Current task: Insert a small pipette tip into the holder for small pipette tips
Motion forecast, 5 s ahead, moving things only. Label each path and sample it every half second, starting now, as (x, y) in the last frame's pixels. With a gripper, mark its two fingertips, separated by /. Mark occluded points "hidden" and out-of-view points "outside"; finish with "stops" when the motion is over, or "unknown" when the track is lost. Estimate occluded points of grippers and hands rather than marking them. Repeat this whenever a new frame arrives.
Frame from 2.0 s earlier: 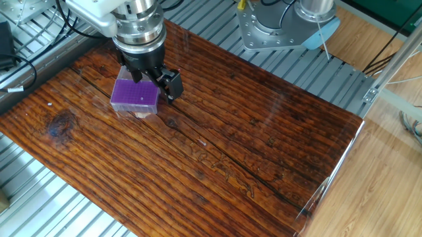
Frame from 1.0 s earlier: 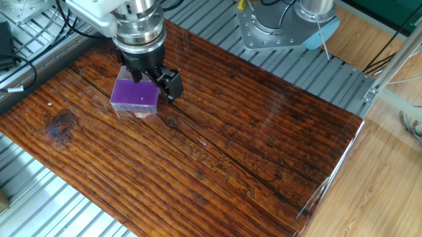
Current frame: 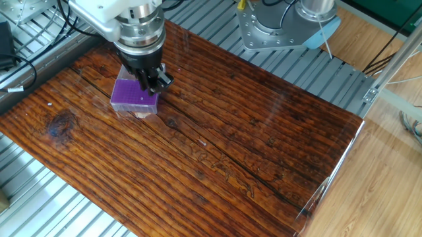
gripper: (151, 89)/(151, 89) (150, 89)/(150, 89) (148, 89)/(148, 89) (147, 89)/(147, 89) (147, 89)/(146, 89) (149, 92)/(148, 92) (153, 100)/(152, 100) (165, 113)/(165, 112) (182, 121)/(182, 120) (190, 125)/(190, 125) (190, 125)/(189, 125)

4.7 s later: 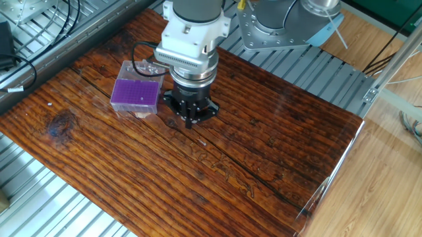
gripper: (191, 125)/(191, 125) (189, 125)/(189, 125) (191, 123)/(190, 123) (192, 123)/(191, 123) (195, 114)/(192, 114) (205, 124)/(197, 124) (213, 142)/(207, 144) (212, 145)/(207, 147) (208, 140)/(200, 146) stops

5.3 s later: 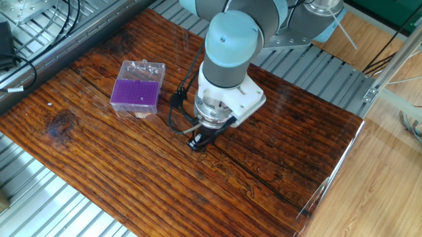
gripper: (212, 142)/(203, 150) (209, 142)/(204, 147) (209, 143)/(201, 151) (209, 138)/(202, 147) (212, 136)/(206, 145) (218, 141)/(210, 149) (215, 141)/(207, 149) (212, 141)/(205, 149) (211, 142)/(204, 149) (212, 137)/(204, 145) (207, 124)/(199, 132)

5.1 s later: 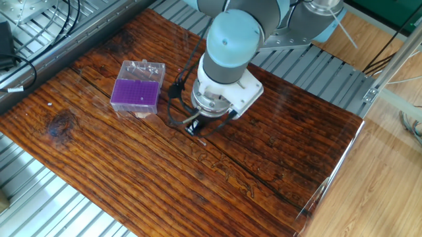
gripper: (206, 123)/(199, 131) (202, 112)/(194, 120) (207, 120)/(199, 127) (205, 121)/(197, 128) (203, 118)/(196, 126) (205, 123)/(198, 132) (203, 124)/(197, 133) (203, 134)/(197, 144) (211, 133)/(205, 143) (216, 126)/(209, 136) (211, 124)/(203, 134)

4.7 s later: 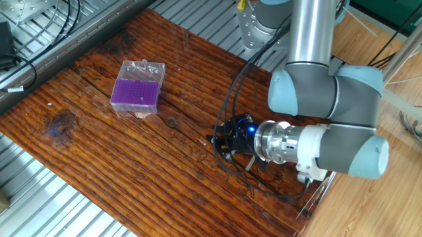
gripper: (214, 125)/(208, 134) (211, 124)/(203, 134) (209, 119)/(201, 130) (212, 121)/(205, 132) (215, 120)/(208, 131) (211, 120)/(204, 131) (211, 127)/(205, 136) (211, 133)/(204, 143) stops

